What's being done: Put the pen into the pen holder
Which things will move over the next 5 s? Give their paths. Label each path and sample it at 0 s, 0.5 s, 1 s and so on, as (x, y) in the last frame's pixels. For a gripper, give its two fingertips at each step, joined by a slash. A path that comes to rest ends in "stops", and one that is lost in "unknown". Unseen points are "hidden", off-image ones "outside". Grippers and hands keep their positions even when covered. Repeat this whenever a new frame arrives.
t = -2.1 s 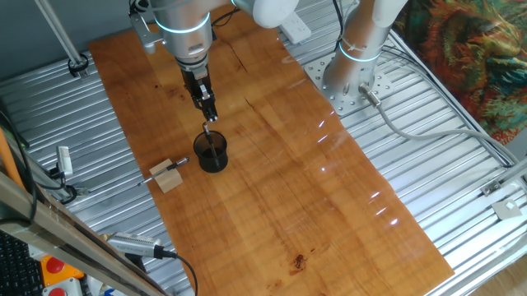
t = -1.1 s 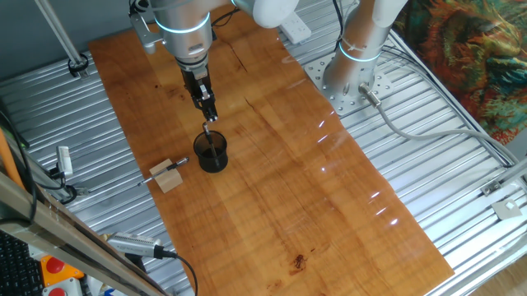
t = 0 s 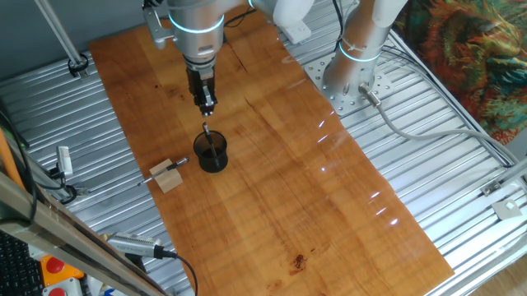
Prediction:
black and silver pen: (165, 171) (165, 171) (165, 171) (165, 171) (165, 171) (165, 171) (165, 171) (164, 170) (164, 168) (163, 161) (174, 155)
gripper: (206, 116)/(199, 102) (194, 113)/(194, 113) (180, 138)/(180, 138) (169, 157)/(169, 157) (172, 160)/(172, 159) (178, 170)/(172, 160) (186, 166)/(180, 156) (185, 165)/(181, 159) (184, 160)/(182, 157) (184, 151)/(182, 149) (188, 146)/(186, 144)

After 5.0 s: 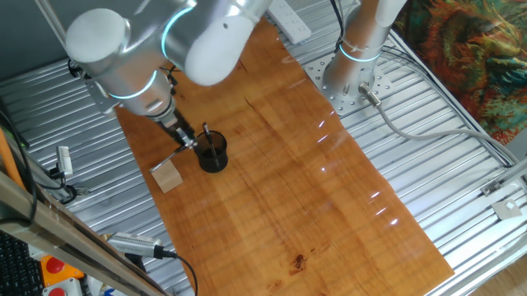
black and silver pen: (174, 155) (189, 144) (201, 138) (212, 136) (220, 135) (221, 136) (223, 136) (224, 138) (223, 140) (218, 141) (213, 141)
gripper: (190, 145)/(188, 142) (212, 128)/(210, 125) (219, 123)/(217, 121) (230, 120)/(228, 117) (237, 117)/(235, 115) (237, 117)/(235, 115) (238, 116)/(235, 114) (237, 117)/(234, 115) (236, 118)/(233, 116) (224, 118)/(221, 117) (222, 120)/(220, 118)

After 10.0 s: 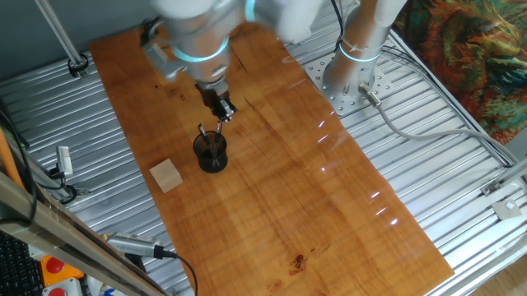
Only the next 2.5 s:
gripper: (222, 119)/(217, 113) (211, 124)/(207, 118) (203, 127)/(200, 121) (196, 119)/(193, 113) (190, 114)/(189, 110) (189, 112)/(189, 112)

